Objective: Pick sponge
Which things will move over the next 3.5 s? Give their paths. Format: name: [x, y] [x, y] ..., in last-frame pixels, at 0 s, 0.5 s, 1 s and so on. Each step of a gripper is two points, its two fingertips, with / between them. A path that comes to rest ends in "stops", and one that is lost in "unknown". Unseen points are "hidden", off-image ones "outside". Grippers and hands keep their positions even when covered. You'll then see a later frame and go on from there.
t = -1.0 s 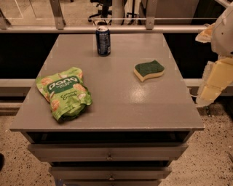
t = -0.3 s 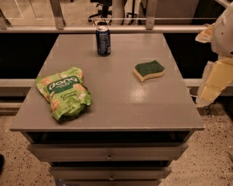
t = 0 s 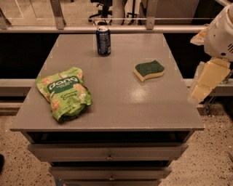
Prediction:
green and yellow sponge: [149, 70] [149, 70] [149, 70] [149, 70] [150, 70] [151, 68] [151, 65] [151, 62]
robot gripper with yellow fingers: [192, 102]/[192, 41] [168, 94]/[175, 47] [149, 83]/[160, 49] [140, 81]/[152, 52] [135, 78]/[145, 56] [135, 76]/[143, 57] [136, 71]/[142, 56] [136, 67]/[141, 55]

